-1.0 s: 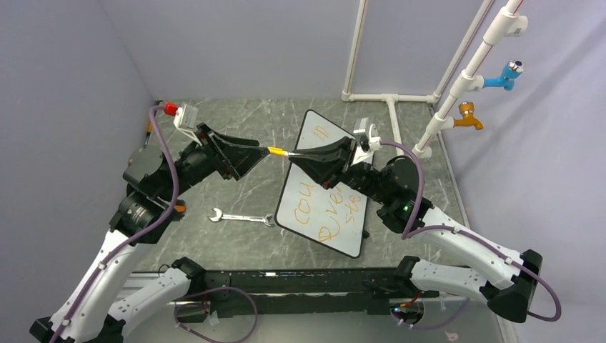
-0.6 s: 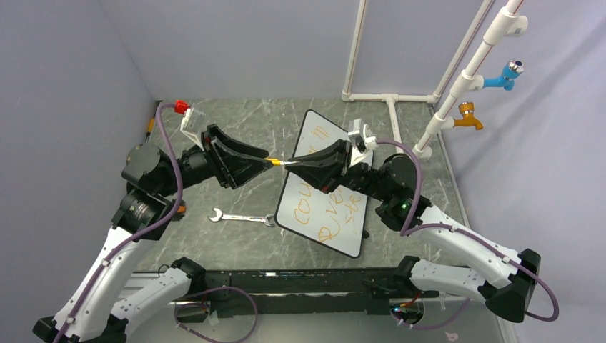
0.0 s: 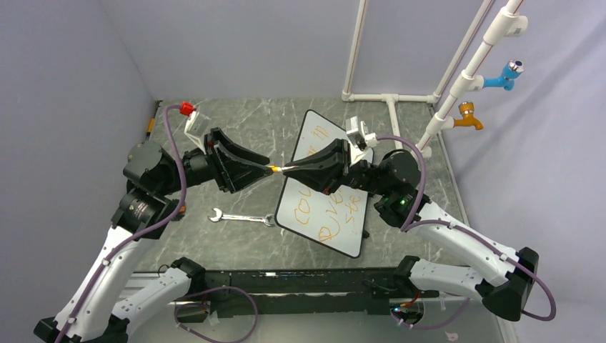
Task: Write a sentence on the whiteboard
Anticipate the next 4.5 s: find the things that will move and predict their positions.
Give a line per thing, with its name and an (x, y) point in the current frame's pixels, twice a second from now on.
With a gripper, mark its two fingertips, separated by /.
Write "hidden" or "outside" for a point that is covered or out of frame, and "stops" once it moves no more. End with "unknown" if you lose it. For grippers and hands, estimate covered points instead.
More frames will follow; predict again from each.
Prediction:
white marker with orange cap: (296, 168) (296, 166) (295, 161) (282, 149) (253, 151) (248, 172) (244, 193) (240, 207) stops
robot's left gripper: (268, 159)/(271, 168) (270, 168)/(270, 170) (269, 164)/(269, 165) (258, 153)/(259, 154) (237, 163)/(237, 163) (232, 194)/(233, 194) (232, 204)/(232, 203) (227, 210)/(239, 207) (220, 203)/(245, 198) (202, 169)/(232, 168)
robot's right gripper: (284, 169)/(285, 166) (284, 169)/(284, 166) (283, 178)/(289, 148) (299, 171)/(315, 143) (310, 168)/(331, 145) (311, 168)/(334, 148) (313, 168)/(336, 149) (316, 169)/(339, 151) (319, 172)/(343, 155) (326, 173)/(351, 163)

